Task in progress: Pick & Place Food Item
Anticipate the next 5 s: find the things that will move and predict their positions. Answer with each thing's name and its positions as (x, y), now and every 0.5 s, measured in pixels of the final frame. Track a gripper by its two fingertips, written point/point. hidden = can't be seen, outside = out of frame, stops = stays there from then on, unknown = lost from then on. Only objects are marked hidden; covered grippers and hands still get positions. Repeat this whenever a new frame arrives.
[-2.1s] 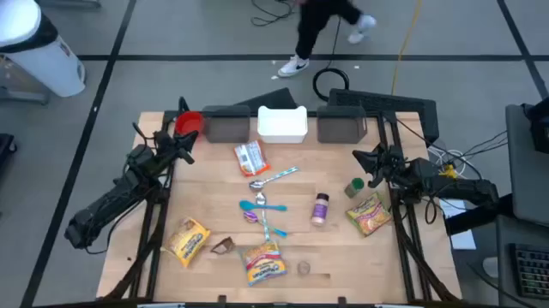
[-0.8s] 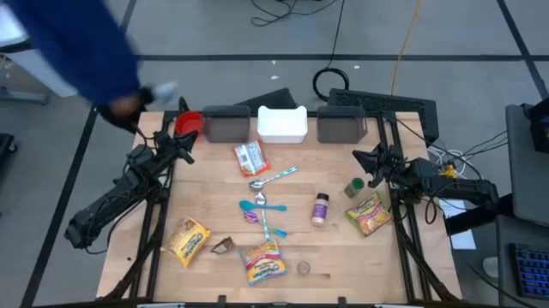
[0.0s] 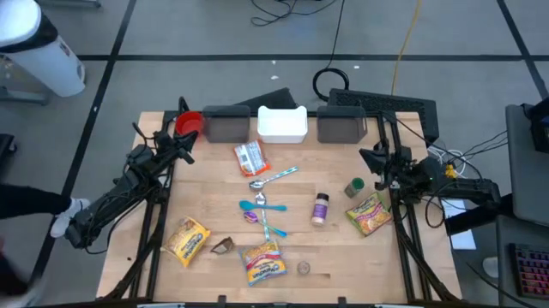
robot's left gripper: (199, 132)/(200, 132) (199, 131)/(200, 132) (198, 130)/(199, 131) (181, 119)/(181, 119) (190, 115)/(190, 117) (225, 116)/(225, 117) (239, 119)/(239, 120) (248, 118)/(248, 118) (251, 117)/(251, 118) (254, 114)/(255, 117) (259, 120)/(258, 125)
robot's right gripper: (355, 155)/(355, 155) (334, 140)/(334, 140) (293, 133)/(293, 133) (287, 116)/(287, 116) (286, 112)/(286, 112) stops

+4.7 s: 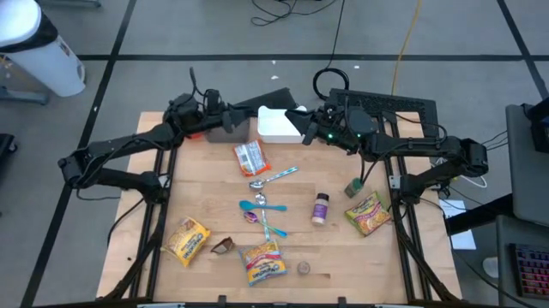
robot's left gripper: (253, 108)/(255, 111) (260, 131)/(258, 137) (249, 148)/(250, 156) (235, 170)/(238, 178) (208, 185)/(210, 194) (201, 197)/(204, 205) (219, 178)/(220, 188) (238, 173)/(238, 183) (247, 171)/(247, 180) stops
robot's right gripper: (285, 113)/(287, 111) (282, 123)/(283, 120) (280, 137)/(280, 132) (274, 152)/(274, 144) (265, 169)/(264, 162) (273, 198)/(271, 189) (273, 191)/(275, 183) (272, 153)/(277, 148) (284, 133)/(288, 129) (292, 132)/(297, 127) (292, 133)/(298, 128)

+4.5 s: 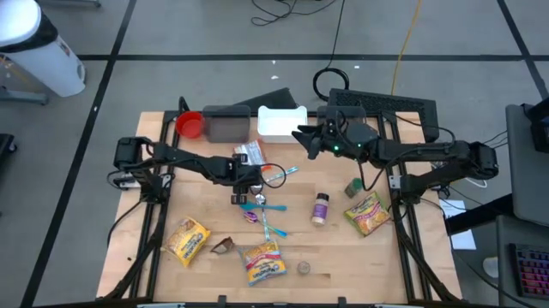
orange ramen packet: (251, 158) (252, 158) (252, 158) (252, 158) (255, 162) (263, 171) (273, 174) (284, 156) (282, 162) stops
robot's left gripper: (247, 175)/(246, 184) (245, 172)/(246, 182) (244, 167)/(246, 175) (244, 175)/(244, 176) (250, 173)/(250, 173) (258, 169)/(258, 169) (270, 162)/(270, 162) (277, 150)/(277, 150) stops
robot's right gripper: (292, 132)/(297, 127) (292, 133)/(298, 128) (292, 134)/(298, 129) (292, 134)/(298, 129) (292, 134)/(298, 128) (294, 136)/(299, 127) (309, 142)/(311, 132) (303, 155)/(303, 145) (298, 156)/(299, 145) (299, 154)/(300, 146) (300, 152)/(300, 152)

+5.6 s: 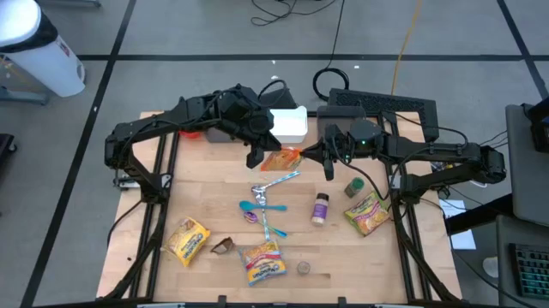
orange ramen packet: (282, 159) (293, 161) (296, 157) stops
robot's left gripper: (281, 144)/(281, 148) (287, 135)/(287, 145) (291, 138)/(292, 145) (296, 142)/(297, 150) (294, 143)/(295, 150) (292, 144)/(292, 150) (294, 146)/(294, 146) (295, 147)/(295, 151) (298, 143)/(298, 150) (297, 145)/(297, 145) (297, 145)/(297, 145)

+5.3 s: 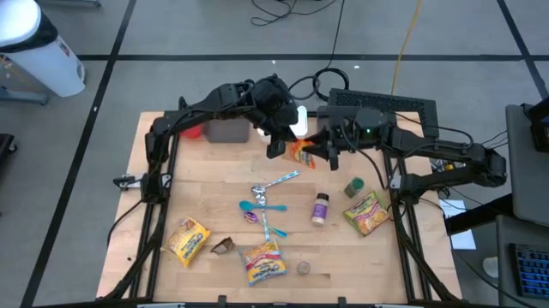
orange ramen packet: (299, 153) (283, 134) (277, 126) (278, 126) (259, 124) (222, 120) (215, 120) (216, 119) (211, 117) (208, 119) (207, 121)
robot's left gripper: (296, 139)/(296, 139) (277, 120)/(277, 120) (265, 112)/(265, 112) (283, 113)/(283, 113) (253, 119)/(253, 119) (218, 104)/(218, 104) (216, 101)/(216, 101) (214, 104)/(214, 104) (207, 100)/(207, 100) (205, 109)/(205, 109) (204, 111)/(204, 111)
robot's right gripper: (302, 147)/(303, 141) (314, 125)/(317, 118) (313, 125)/(316, 120) (315, 133)/(317, 127) (320, 131)/(322, 124) (317, 127)/(320, 122) stops

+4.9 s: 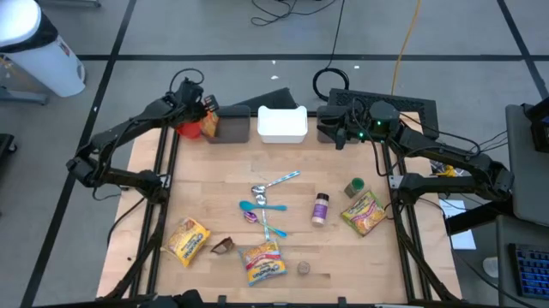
robot's left gripper: (205, 111)/(205, 111) (201, 109)/(201, 109) (204, 113)/(204, 113) (204, 113)/(204, 113) (202, 114)/(205, 112) (198, 112)/(206, 108) (218, 85)/(224, 85) (255, 110)/(260, 113) (274, 141)/(277, 145) (277, 150)/(280, 155) (275, 167)/(276, 176)
robot's right gripper: (317, 126)/(320, 121) (317, 125)/(321, 120) (317, 125)/(321, 120) (317, 125)/(321, 121) (317, 125)/(321, 121) (317, 125)/(320, 121) (317, 125)/(320, 121) (317, 125)/(320, 121) (316, 136)/(318, 131) (315, 158)/(315, 156) (321, 141)/(318, 137)

